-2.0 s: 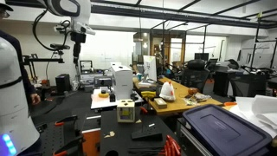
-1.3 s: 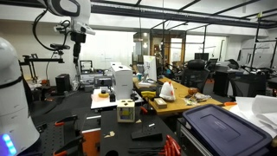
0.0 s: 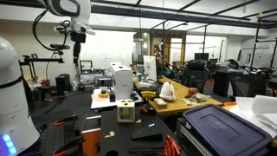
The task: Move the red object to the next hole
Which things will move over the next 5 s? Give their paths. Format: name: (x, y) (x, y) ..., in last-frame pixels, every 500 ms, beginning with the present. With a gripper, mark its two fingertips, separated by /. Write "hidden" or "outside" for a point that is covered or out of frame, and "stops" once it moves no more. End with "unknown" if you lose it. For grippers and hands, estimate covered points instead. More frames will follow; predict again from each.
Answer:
gripper: (76, 63)/(77, 59) (76, 63)/(77, 59) (78, 64)/(80, 60) (84, 66)/(88, 64) (90, 68)/(97, 67) (95, 71)/(103, 70) (101, 72)/(110, 71) (107, 71)/(117, 69) (109, 73)/(120, 71) stops

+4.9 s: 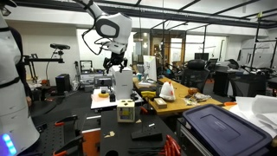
gripper: (108, 73)/(120, 72) (108, 74)/(120, 73) (110, 76)/(121, 75) (107, 78)/(119, 77) (105, 80)/(117, 81) (107, 86)/(119, 89) (112, 86)/(124, 89) (112, 86)/(124, 88) (115, 91)/(127, 94) (127, 93)/(139, 94) (134, 101)/(146, 102)

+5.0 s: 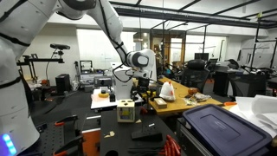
gripper: (134, 101)/(146, 102) (139, 106)/(151, 107) (139, 108)/(151, 108) (139, 110)/(151, 111) (139, 109)/(151, 111) (138, 110)/(150, 111) (138, 111)/(150, 112) (139, 113)/(147, 114) (143, 115)/(144, 115) (142, 114)/(144, 114) (141, 109)/(142, 109)

